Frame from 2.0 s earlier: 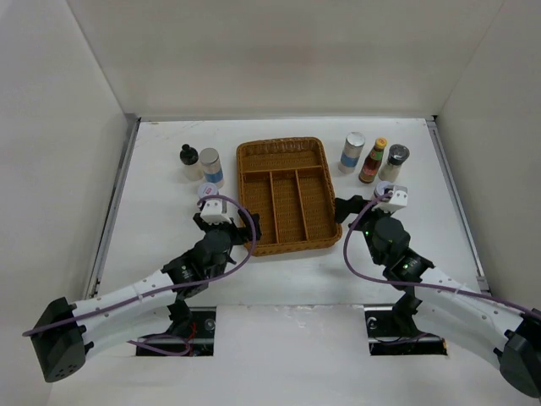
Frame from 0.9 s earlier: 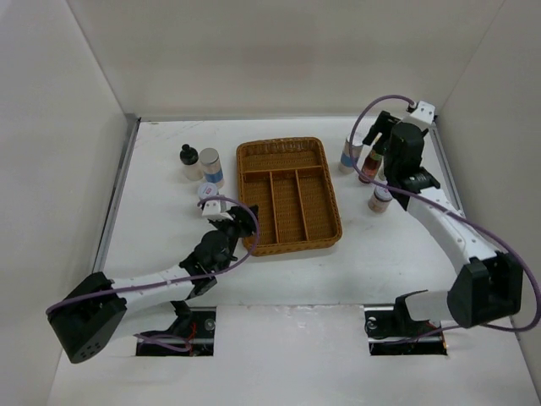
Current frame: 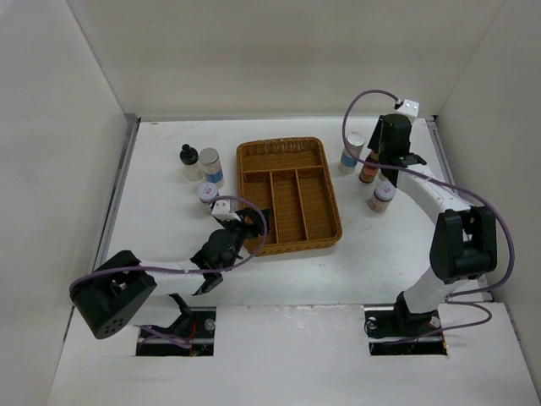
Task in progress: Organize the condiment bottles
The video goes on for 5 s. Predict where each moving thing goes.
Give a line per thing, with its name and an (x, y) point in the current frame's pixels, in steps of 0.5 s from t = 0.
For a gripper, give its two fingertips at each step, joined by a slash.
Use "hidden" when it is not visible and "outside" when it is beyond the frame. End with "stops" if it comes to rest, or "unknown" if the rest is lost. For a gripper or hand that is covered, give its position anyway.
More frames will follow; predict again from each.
red sauce bottle with yellow cap: (372, 162) (372, 162) (386, 140) (309, 140) (290, 137) (286, 141) (287, 148) stops
blue-label shaker with shiny lid: (351, 153) (351, 153) (351, 153) hidden (351, 153) (351, 153) (351, 153) (351, 153) (351, 153) (351, 153) (335, 143)
robot's left gripper: (247, 209)/(268, 209) (247, 208)/(267, 208) (245, 207)/(266, 206) (229, 206)/(249, 201) (229, 206)/(249, 201) (231, 207)/(251, 203) stops
robot's right gripper: (377, 137)/(390, 140) (376, 140)/(387, 143) (393, 115)/(405, 119) (307, 107)/(319, 107) (282, 118)/(293, 117) (281, 124)/(292, 123) (278, 130)/(291, 128) (282, 122)/(309, 121) (346, 129)/(374, 134) (347, 137)/(365, 140) (327, 119)/(347, 121)

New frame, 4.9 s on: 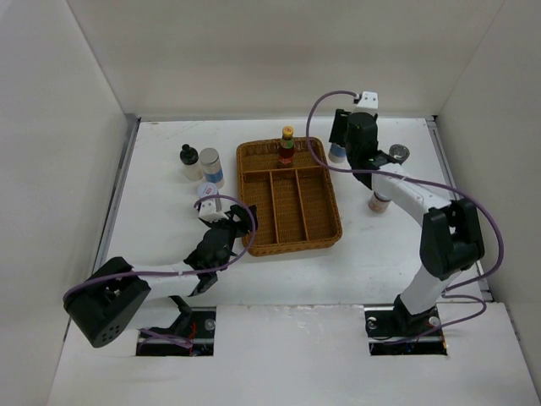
blue-label shaker with shiny lid: (341, 142) (307, 145) (306, 150) stops
blue-label shaker with grey lid: (211, 167) (211, 167) (211, 167) (211, 167) (211, 167) (211, 167) (211, 167) hidden (250, 134) hidden (256, 151)
robot's left gripper: (233, 210)/(253, 205) (233, 209)/(253, 205) (233, 209)/(253, 204) (231, 207)/(252, 202) (196, 187)/(223, 174) (189, 164)/(217, 151) (198, 156)/(222, 149) (204, 155)/(222, 151) (235, 119)/(254, 116) (247, 139)/(265, 137) (232, 140)/(260, 136)
robot's right gripper: (336, 126)/(356, 128) (302, 128)/(321, 127) (300, 136)/(320, 136) (305, 125)/(329, 127) (332, 176)/(340, 177) (320, 199)/(343, 201) (317, 200)/(340, 202) (317, 200)/(340, 202) (320, 197)/(343, 199) stops

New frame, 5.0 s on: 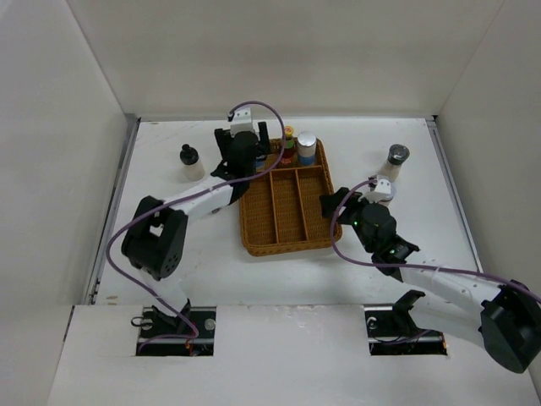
small dark jar with white lid: (209, 197) hidden hidden hidden hidden hidden hidden (257, 183) stops
robot's left gripper: (232, 140)/(260, 136) (200, 182)/(229, 175) (195, 197)/(219, 189) (202, 191)/(220, 185) (240, 168)/(260, 166) (249, 176)/(268, 176) (237, 166)/(266, 163) (180, 152)/(206, 139) (175, 159)/(197, 148) (180, 158)/(195, 151) (201, 167)/(220, 160)

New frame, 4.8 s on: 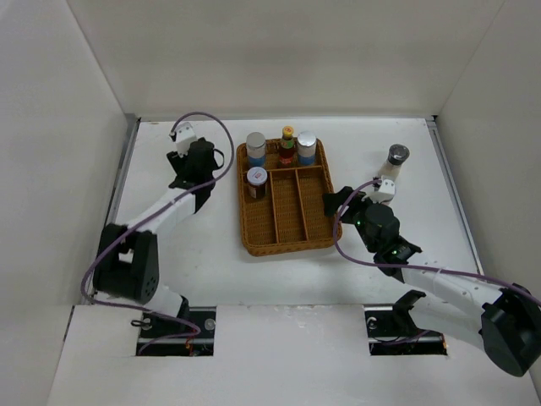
white bottle with black cap: hidden (253, 207) (257, 212) (261, 217) stops
salt grinder with dark top: (393, 163) (393, 163) (393, 163) (393, 163) (393, 163) (393, 163) (368, 152) (332, 160) (315, 174) stops
robot's left gripper: (186, 166)/(203, 158) (235, 183)/(254, 181) (247, 204)/(266, 205) (242, 206)/(271, 206) (200, 211)/(228, 201) (200, 214)/(227, 203) (200, 217)/(226, 205) (199, 216)/(225, 203) (201, 216)/(226, 204) (202, 215)/(228, 203) (207, 215)/(232, 204)
robot's right gripper: (324, 193)/(348, 197) (327, 193)/(350, 197) (339, 190)/(359, 195) (364, 158)/(388, 169) (395, 150)/(421, 164) (387, 146)/(411, 156) (381, 135)/(402, 142) (315, 150)/(335, 151) (304, 162)/(323, 162) (328, 153)/(357, 157) (371, 184)/(397, 193)

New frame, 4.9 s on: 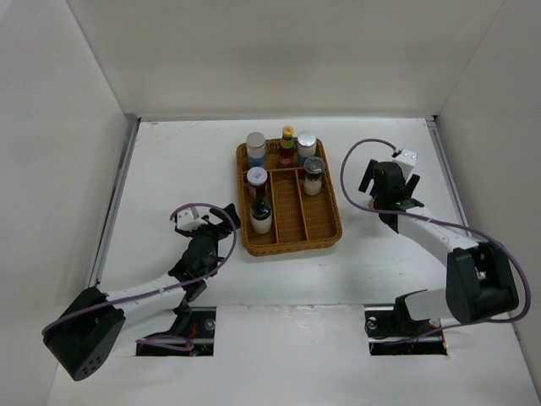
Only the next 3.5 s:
small beige jar with white lid: (381, 197) hidden hidden hidden hidden (316, 210) stops
robot's left gripper: (206, 214)/(232, 203) (208, 217)/(234, 207) (208, 218)/(234, 208) (208, 218)/(234, 207) (209, 217)/(235, 207) (206, 215)/(232, 203) (195, 217)/(221, 203) (204, 216)/(231, 205)
robot's right gripper: (371, 181)/(398, 190) (373, 190)/(392, 197) (322, 187)/(343, 188) (307, 203)/(327, 202) (305, 205)/(330, 205) (344, 167)/(370, 177) (365, 185)/(386, 202) (362, 181)/(381, 198)

